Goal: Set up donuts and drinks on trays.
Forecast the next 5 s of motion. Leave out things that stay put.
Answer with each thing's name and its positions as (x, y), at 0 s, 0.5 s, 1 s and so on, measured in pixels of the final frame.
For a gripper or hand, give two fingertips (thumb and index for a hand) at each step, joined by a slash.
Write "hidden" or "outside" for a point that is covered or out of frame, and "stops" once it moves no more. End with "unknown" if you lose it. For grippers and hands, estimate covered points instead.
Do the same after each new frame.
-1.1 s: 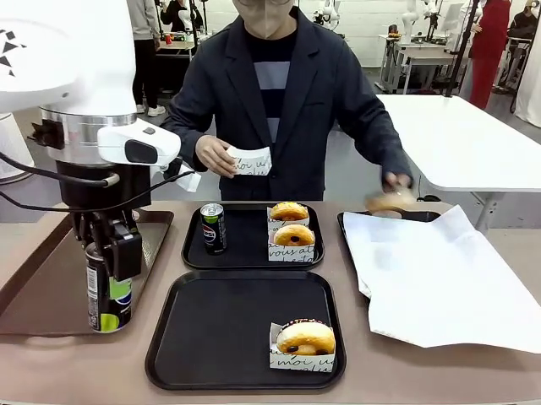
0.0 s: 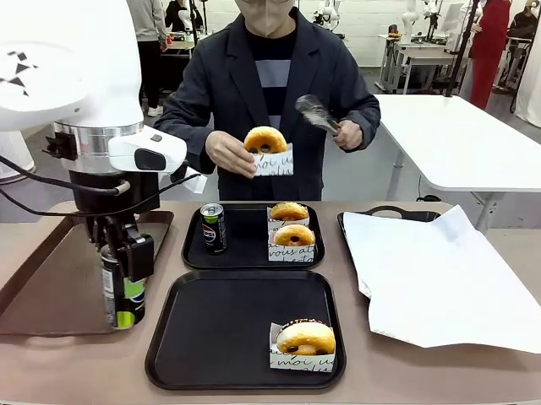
black and green Pepsi can: (123, 286) (155, 280) (124, 291) (66, 295) (147, 288) (192, 281) (206, 288) (204, 296) (198, 302) stops
golden donut: (265, 145) (289, 253) (300, 290) stops
printed paper donut holder: (270, 160) (292, 266) (298, 298) stops
metal tongs: (323, 120) (357, 116) (364, 116) (343, 121) (323, 127) (317, 125) (320, 133) (329, 139) (341, 142) stops
hand on the left: (248, 149)/(254, 161) (271, 241)/(273, 269) (280, 279)/(280, 308) (227, 165)/(228, 173) outside outside outside outside outside outside outside
hand on the right: (339, 125)/(334, 138) (352, 126)/(355, 138) (354, 125)/(358, 137) (337, 138)/(339, 145) (315, 143)/(317, 151) (310, 142)/(312, 150) (312, 149)/(315, 156) (321, 153)/(324, 160) (332, 154)/(336, 163) stops
robot's left gripper: (128, 296)/(111, 277) (169, 284)/(150, 266) (134, 302)/(118, 281) (76, 308)/(63, 283) (152, 300)/(138, 280) (205, 287)/(187, 272) (223, 294)/(205, 278) (212, 308)/(195, 290) (210, 313)/(193, 295) (212, 313)/(190, 292) (213, 313)/(184, 287)

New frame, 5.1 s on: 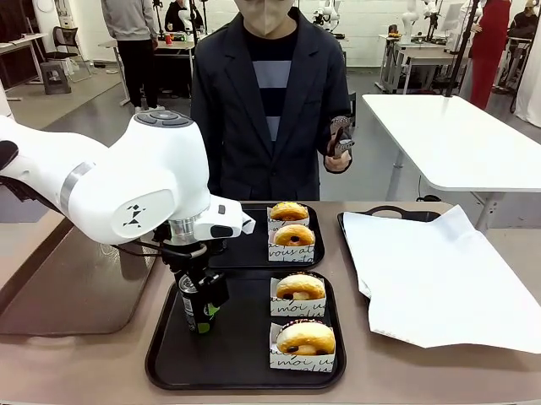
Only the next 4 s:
robot's left gripper: (213, 312)/(185, 285) (215, 303)/(186, 277) (205, 302)/(175, 273) (158, 286)/(124, 258) (148, 280)/(112, 254) (150, 280)/(114, 255) (74, 177)/(52, 200) outside outside

